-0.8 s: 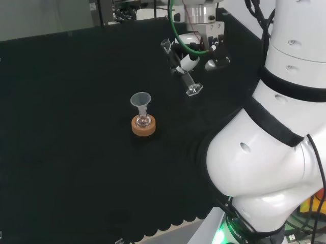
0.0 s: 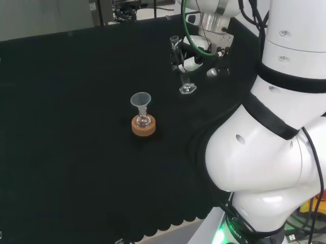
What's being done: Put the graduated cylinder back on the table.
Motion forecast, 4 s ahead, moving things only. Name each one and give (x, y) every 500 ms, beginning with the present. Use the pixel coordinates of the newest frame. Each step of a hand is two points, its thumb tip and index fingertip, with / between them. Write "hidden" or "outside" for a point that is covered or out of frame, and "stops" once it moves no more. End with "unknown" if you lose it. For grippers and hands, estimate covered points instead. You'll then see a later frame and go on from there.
clear glass graduated cylinder: (181, 65) (177, 66) (174, 67) (173, 71) stops
robot hand: (175, 68)/(173, 55) (172, 69)/(170, 57) (168, 70)/(167, 59) (167, 74)/(166, 64) (167, 75)/(164, 65) (166, 76)/(162, 67) (167, 72)/(164, 60) (169, 67)/(166, 50) (170, 63)/(167, 42)

